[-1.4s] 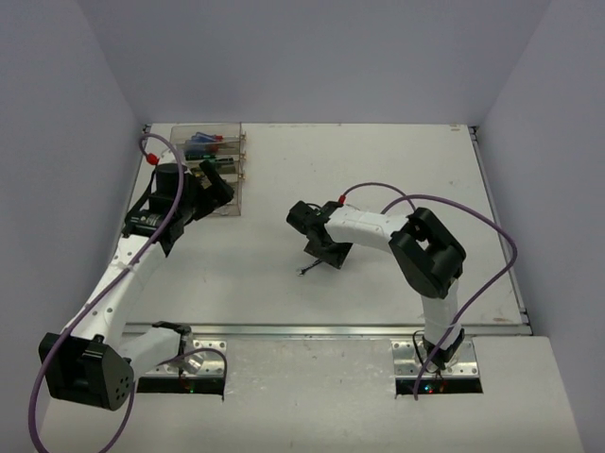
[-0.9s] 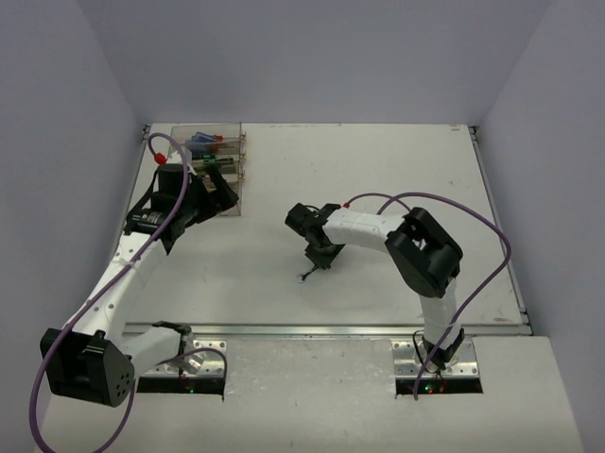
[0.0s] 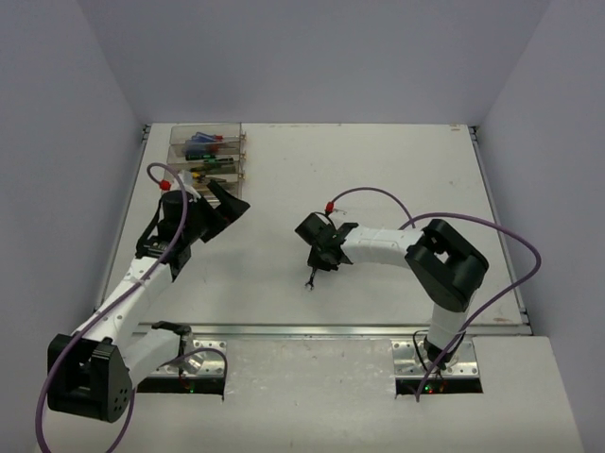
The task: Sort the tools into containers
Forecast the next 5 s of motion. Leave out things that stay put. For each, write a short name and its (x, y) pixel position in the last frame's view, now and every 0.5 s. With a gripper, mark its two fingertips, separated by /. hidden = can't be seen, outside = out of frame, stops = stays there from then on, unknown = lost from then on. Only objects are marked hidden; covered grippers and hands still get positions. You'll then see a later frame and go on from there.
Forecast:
small silver wrench: (315, 268) (315, 264) (316, 264) (316, 264) (320, 264) (317, 262) (312, 262) (302, 254) (294, 246) (261, 223) (207, 205)
robot's left gripper: (225, 220)/(247, 205) (247, 226)/(264, 212) (275, 229)/(291, 218) (258, 225)/(278, 209) (227, 220)/(248, 201) (229, 221)/(250, 203) (264, 233)/(280, 217) (285, 236)/(296, 222) (298, 233)/(301, 230) (281, 216)/(281, 216) (186, 189)/(186, 188)
robot's right gripper: (315, 266)/(315, 266) (314, 262)/(314, 262) (312, 249)/(312, 249) (300, 247)/(324, 246) (315, 264)/(325, 265) (319, 263)/(319, 263) (315, 266)/(315, 266) (302, 257)/(302, 256) (291, 248)/(291, 248) (290, 239)/(319, 236) (332, 236)/(362, 236)

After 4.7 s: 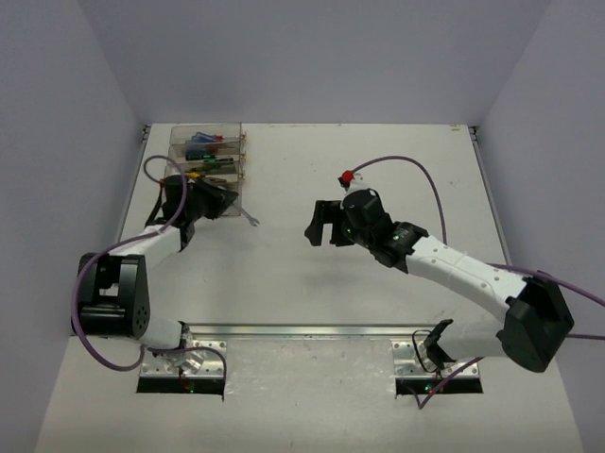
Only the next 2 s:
small silver wrench: (240, 210) (208, 205) (209, 206) stops
robot's left gripper: (235, 194)/(236, 194) (180, 187)/(180, 187) (187, 193)/(187, 189) (181, 195)/(183, 164) (167, 168)/(196, 148)
robot's right gripper: (308, 232)/(337, 230) (338, 237)/(368, 238) (339, 243)/(369, 243) (342, 243)/(372, 242) (371, 214)/(408, 211)

